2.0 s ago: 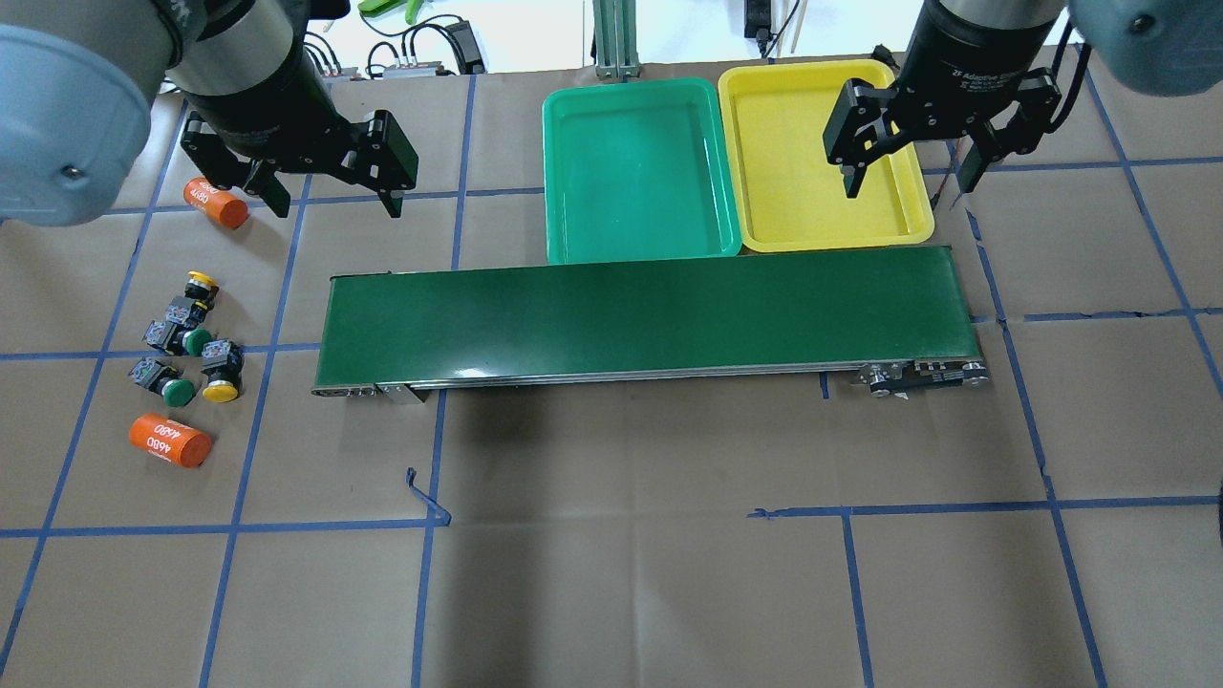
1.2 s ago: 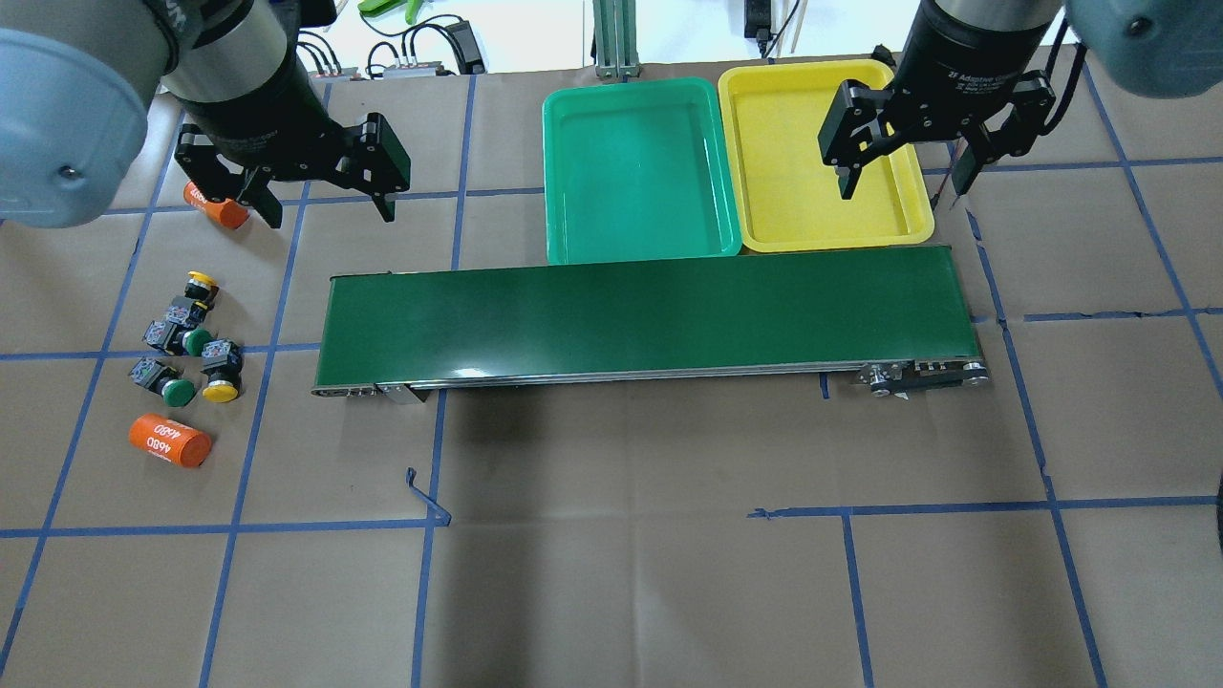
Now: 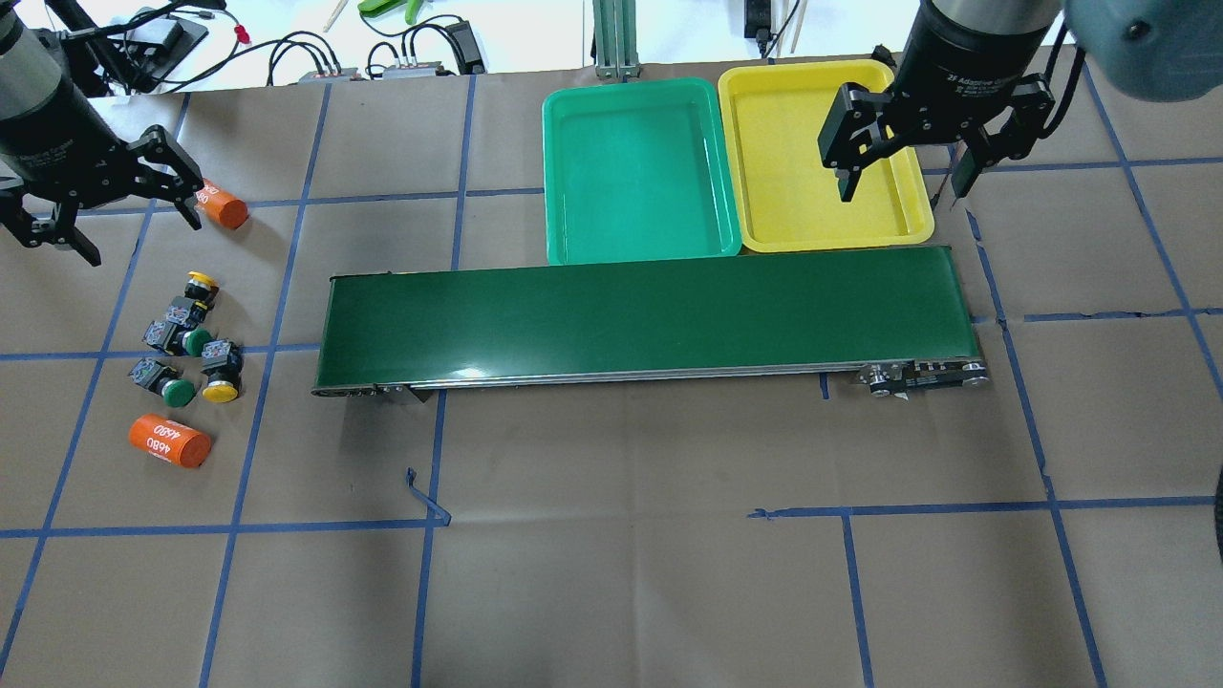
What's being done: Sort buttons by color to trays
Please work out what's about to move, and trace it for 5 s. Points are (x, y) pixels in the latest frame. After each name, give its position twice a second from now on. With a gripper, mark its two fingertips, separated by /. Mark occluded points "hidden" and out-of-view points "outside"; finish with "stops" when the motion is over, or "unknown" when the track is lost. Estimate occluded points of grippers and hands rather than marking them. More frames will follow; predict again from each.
orange cylinder: (170, 441) (170, 441) (170, 441) (170, 441) (170, 441) (170, 441) (170, 441) (165, 422) (200, 345) (281, 288) (360, 299)
robot's left gripper: (103, 258)/(195, 225) (92, 306)/(172, 268) (107, 393)/(175, 350) (119, 444)/(181, 398) (130, 454)/(186, 411) (142, 451)/(193, 412) (157, 457)/(199, 425) (157, 436)/(189, 411) (186, 363)/(216, 335) (269, 302)/(293, 271) (355, 321)/(373, 291)
robot's right gripper: (848, 192)/(951, 189) (848, 194)/(951, 190) (848, 195)/(951, 192) (848, 195)/(951, 192) (848, 196)/(952, 192) (848, 198)/(952, 194) (848, 198)/(951, 194) (848, 198)/(951, 194) (848, 199)/(951, 195) (847, 200)/(950, 194) (848, 217)/(943, 195)

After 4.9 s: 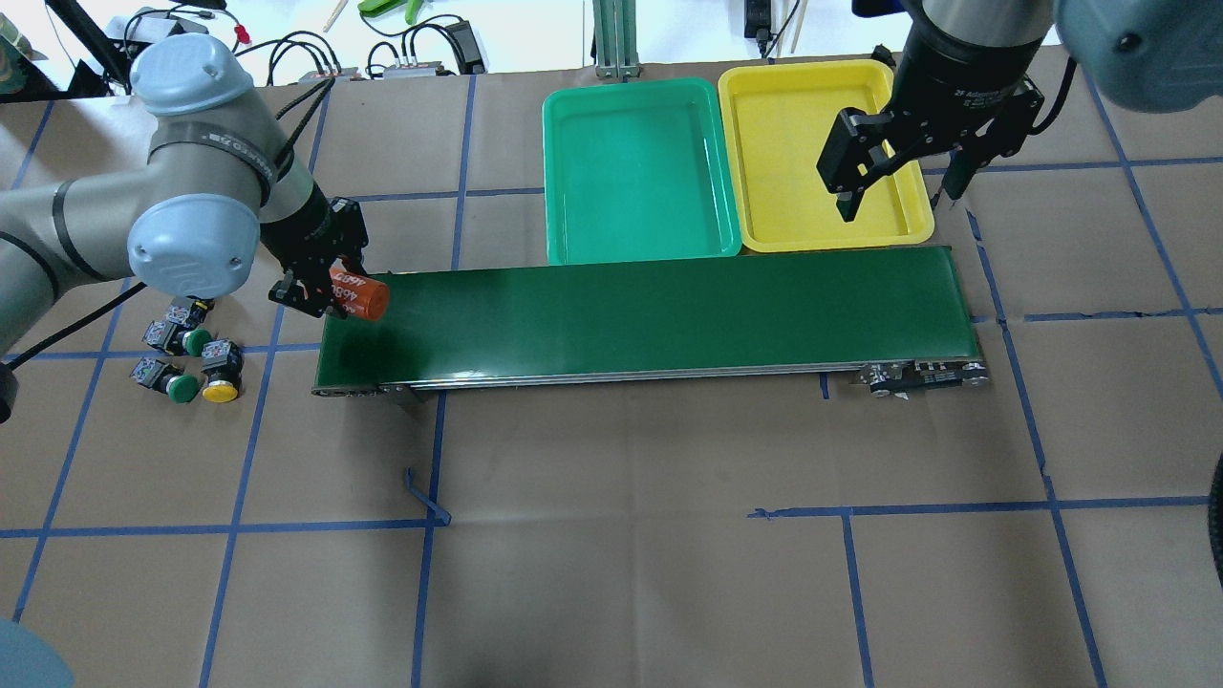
orange cylinder: (352, 292) (386, 319) (406, 330) (433, 338) (476, 323) (520, 312) (561, 312) (603, 312) (644, 310) (685, 308) (725, 307)
yellow push button: (222, 371) (222, 371) (222, 371) (222, 371) (222, 371) (222, 371) (222, 371) (222, 371) (229, 370) (233, 360) (241, 341)
robot's left gripper: (339, 313)/(359, 283) (379, 340)/(393, 309) (394, 346)/(405, 313) (364, 344)/(399, 286) (274, 327)/(337, 286) (193, 332)/(269, 315) (187, 334)/(256, 333) (197, 362)/(262, 362) (211, 375)/(262, 373) (219, 364)/(247, 363) (228, 342)/(255, 347)
robot's right gripper: (847, 212)/(945, 193) (830, 243)/(912, 203) (839, 284)/(872, 215) (861, 295)/(844, 219) (856, 287)/(834, 211) (851, 297)/(829, 222) (835, 317)/(814, 243) (833, 302)/(814, 227) stops

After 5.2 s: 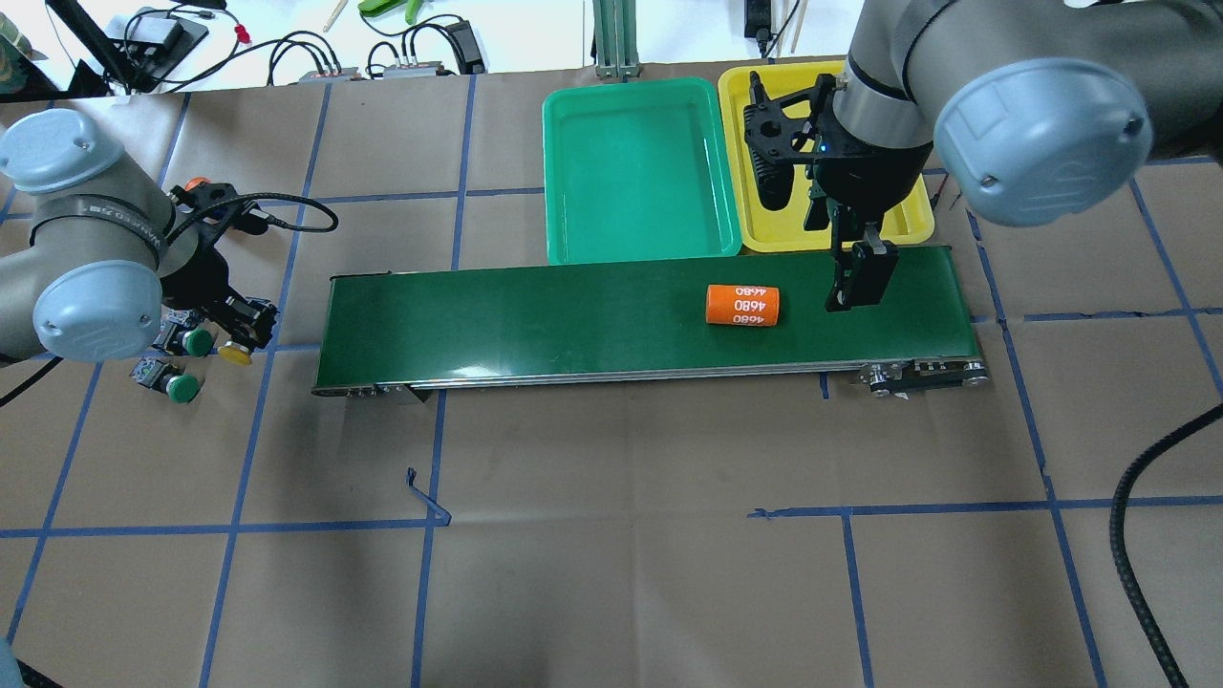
orange cylinder: (741, 306) (781, 304) (827, 302) (868, 299) (911, 298) (960, 303) (1032, 326) (1052, 345) (1053, 355) stops
yellow push button: (247, 333) (330, 310) (389, 296) (428, 312) (464, 311) (503, 309) (543, 308) (581, 306) (620, 303) (660, 302) (699, 299)
robot's left gripper: (244, 330)/(268, 341) (324, 306)/(340, 326) (387, 294)/(392, 320) (429, 294)/(428, 325) (406, 268)/(408, 328) (302, 260)/(310, 321) (240, 274)/(239, 336) (199, 319)/(181, 382) (168, 347)/(137, 409) (175, 356)/(139, 415) (189, 363)/(157, 419)
robot's right gripper: (833, 305)/(815, 231) (832, 303)/(813, 229) (832, 302)/(813, 228) (831, 308)/(812, 234) (830, 315)/(811, 241) (825, 316)/(807, 243) (797, 310)/(784, 237) (734, 307)/(724, 234) (691, 320)/(683, 253) (682, 324)/(675, 260) (701, 321)/(694, 259)

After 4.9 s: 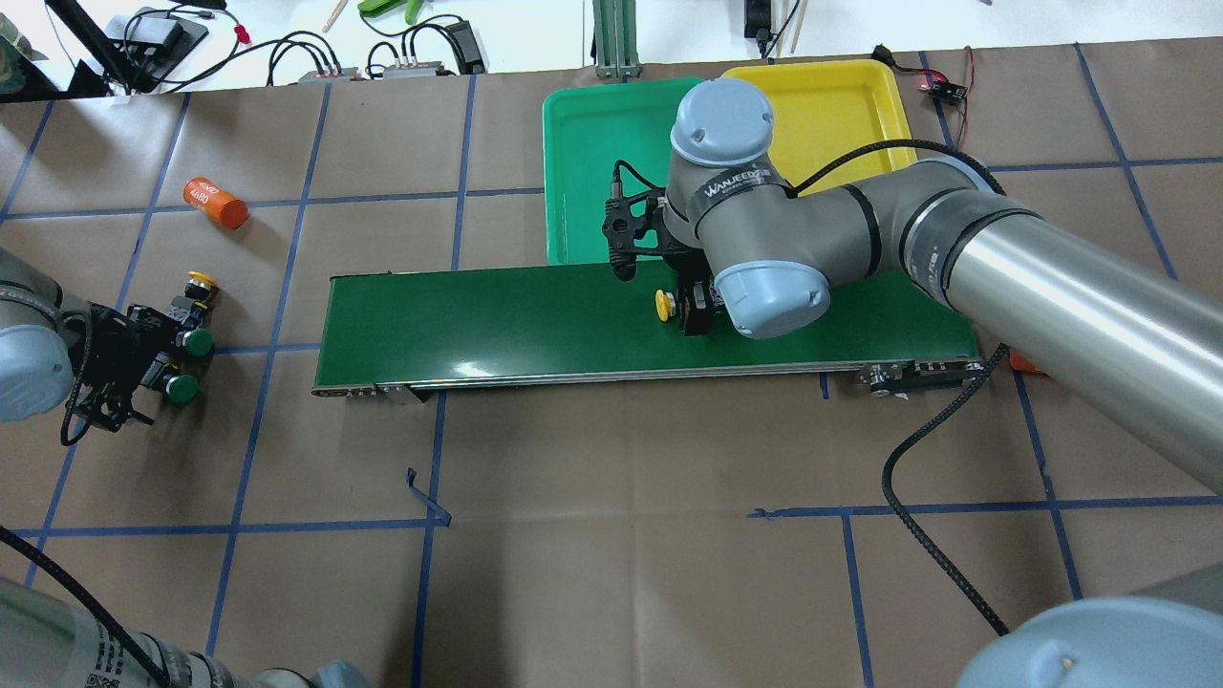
yellow push button: (690, 302) (727, 292) (758, 279) (818, 234) (842, 163) (837, 169) (832, 179) (827, 185) hidden hidden hidden
green push button: (166, 380) (171, 363) (192, 333) (305, 295) (385, 324) (425, 323) (463, 321) (502, 318) (543, 316) (584, 313) (624, 311)
robot's left gripper: (185, 362)/(151, 419) (192, 361)/(169, 403) (208, 331)/(200, 353) (312, 290)/(307, 312) (379, 306)/(375, 334) (301, 260)/(295, 321) (213, 270)/(196, 330) (167, 301)/(143, 360) (189, 308)/(166, 365) (211, 312)/(189, 369) (211, 321)/(198, 358)
robot's right gripper: (690, 322)/(682, 259) (743, 312)/(737, 253) (772, 285)/(767, 253) (827, 248)/(821, 216) (855, 172)/(851, 139) (844, 171)/(842, 140) (854, 177)/(850, 117) (818, 218)/(811, 151) (762, 267)/(750, 196) (727, 276)/(723, 205) (699, 303)/(697, 235)

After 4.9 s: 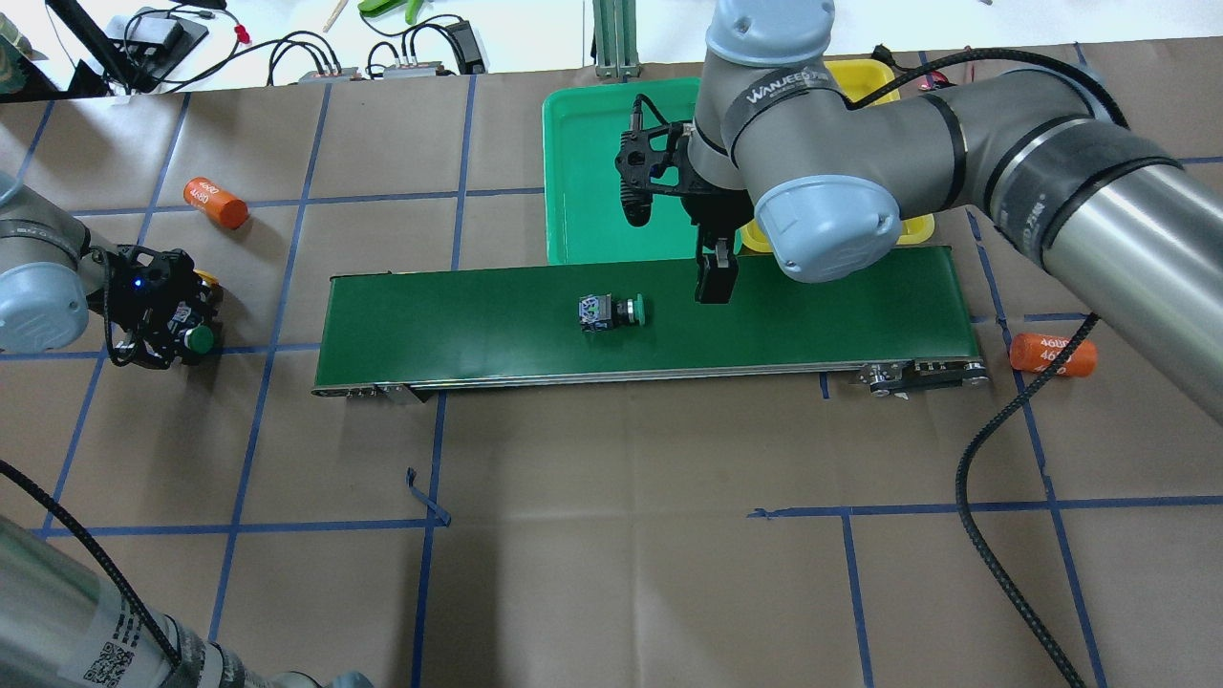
green push button: (613, 312) (655, 310) (693, 308) (735, 306) (773, 298) (760, 238) (728, 195) (672, 204) (663, 222) stops
green push button: (181, 336) (189, 317) (238, 289) (351, 302) (411, 331) (449, 330) (488, 328) (529, 324) (570, 322) (610, 320) (652, 318)
yellow push button: (197, 298) (199, 292) (199, 292) (199, 292) hidden hidden (199, 292) (199, 292) (200, 291) (196, 284) (200, 261)
robot's left gripper: (212, 319)/(196, 362) (213, 315)/(206, 338) (262, 288)/(258, 309) (373, 297)/(372, 318) (398, 298)/(396, 332) (292, 262)/(300, 321) (180, 275)/(206, 323) (160, 278)/(197, 313) (173, 285)/(211, 314) (188, 295)/(207, 310) (174, 264)/(188, 283)
robot's right gripper: (704, 295)/(701, 225) (688, 323)/(689, 257) (688, 335)/(684, 270) (726, 339)/(721, 282) (767, 314)/(764, 285) (786, 253)/(782, 223) (719, 205)/(715, 177) (668, 213)/(662, 176) (712, 218)/(704, 156) (768, 270)/(757, 201) (731, 296)/(728, 229)

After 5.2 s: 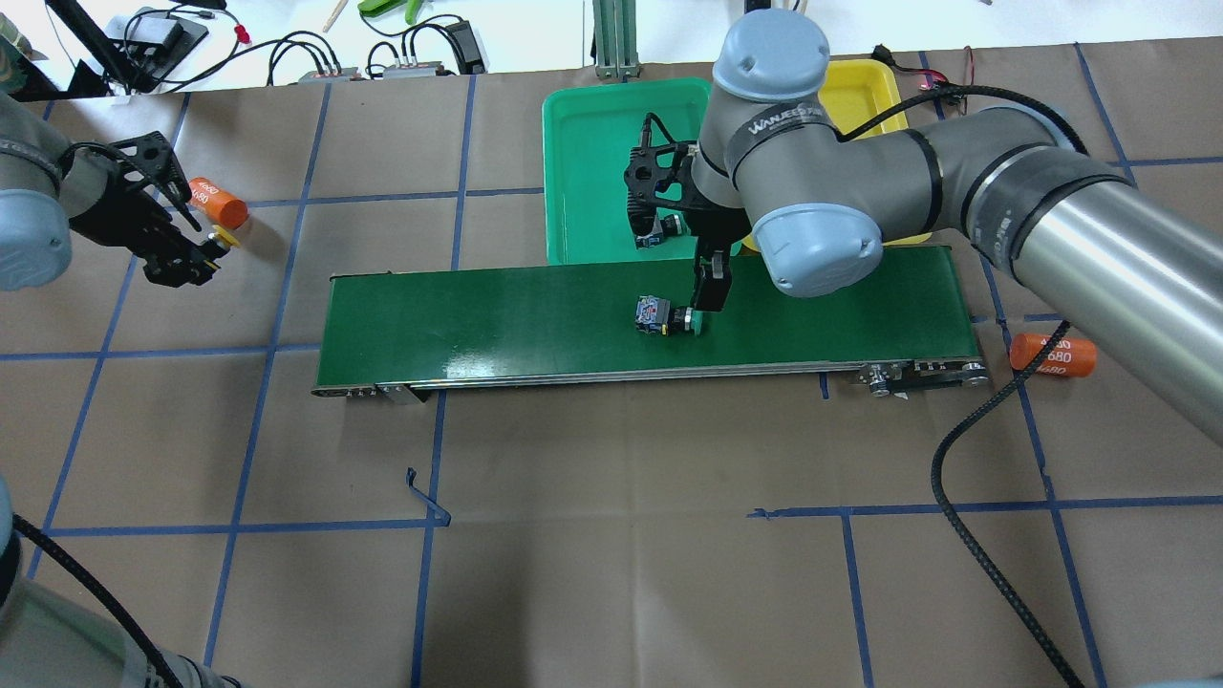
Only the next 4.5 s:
green push button: (671, 317) (711, 314) (752, 312) (787, 295) (826, 233) (758, 154) (684, 149) (664, 189) stops
yellow push button: (204, 248) (286, 280) (368, 311) (400, 334) (438, 333) (480, 332) (520, 330) (560, 327) (601, 325) (643, 323)
robot's left gripper: (197, 257)/(207, 280) (309, 261)/(307, 288) (362, 305)/(353, 334) (370, 308)/(355, 355) (307, 257)/(296, 319) (255, 209)/(234, 265) (218, 168)/(191, 219) (228, 173)/(200, 220) (236, 188)/(211, 223) (234, 208)/(218, 235)
robot's right gripper: (703, 300)/(703, 234) (690, 318)/(691, 255) (736, 321)/(736, 265) (773, 305)/(771, 278) (810, 249)/(807, 219) (736, 156)/(732, 126) (671, 161)/(666, 131) (698, 179)/(687, 117) (762, 224)/(749, 158) (764, 289)/(757, 219)

